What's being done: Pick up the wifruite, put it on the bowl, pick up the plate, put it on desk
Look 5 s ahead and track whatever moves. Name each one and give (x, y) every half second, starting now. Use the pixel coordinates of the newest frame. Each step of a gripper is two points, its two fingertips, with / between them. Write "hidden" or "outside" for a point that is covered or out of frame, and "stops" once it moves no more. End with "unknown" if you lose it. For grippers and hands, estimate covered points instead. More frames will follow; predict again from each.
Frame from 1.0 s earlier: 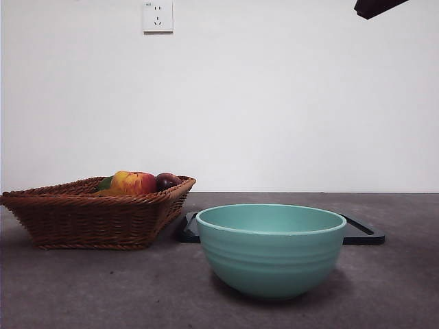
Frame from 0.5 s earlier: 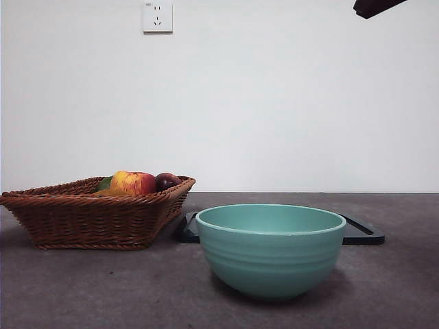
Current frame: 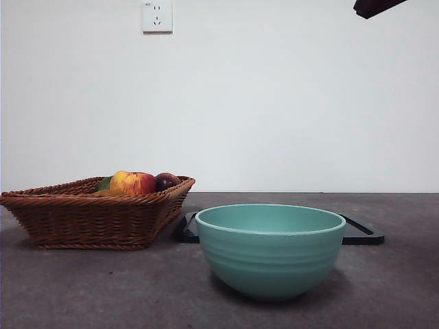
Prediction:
black robot gripper: (357, 14)/(366, 19) (357, 14)/(366, 19) (357, 14)/(366, 19) (357, 14)/(366, 19) (357, 14)/(366, 19) (355, 9)/(363, 13) (353, 0)/(359, 3) outside outside outside outside

